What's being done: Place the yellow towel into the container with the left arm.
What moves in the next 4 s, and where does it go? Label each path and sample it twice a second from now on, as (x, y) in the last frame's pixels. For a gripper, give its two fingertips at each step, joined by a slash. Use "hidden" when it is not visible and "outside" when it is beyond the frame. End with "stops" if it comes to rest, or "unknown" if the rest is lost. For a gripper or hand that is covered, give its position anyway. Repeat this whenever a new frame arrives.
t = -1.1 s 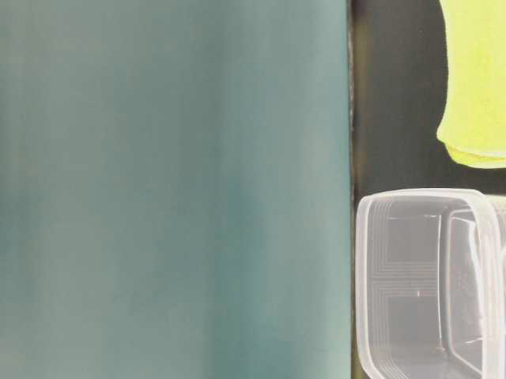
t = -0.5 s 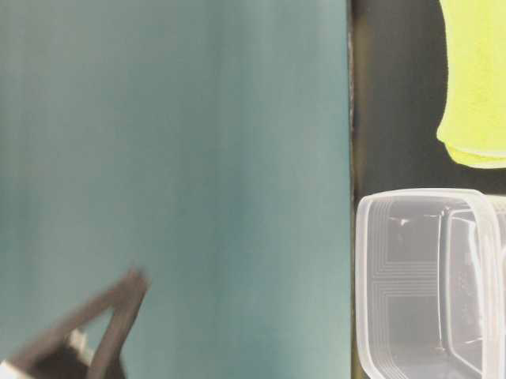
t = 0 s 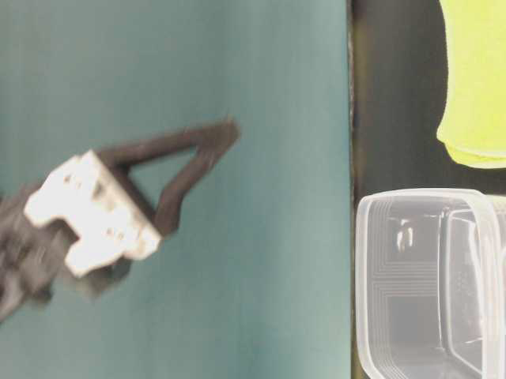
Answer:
yellow towel: (479, 79) (479, 79) (479, 79) (461, 66) (353, 97) (293, 213) (371, 285) (430, 284) (455, 282)
black robot gripper: (238, 130)/(232, 122) (401, 38)/(395, 34) (498, 61)/(495, 52) (466, 48)/(464, 37) (329, 88)/(324, 83) (264, 231)/(259, 226) (340, 307)/(335, 302) (395, 321)/(370, 302) (271, 320)/(253, 294)

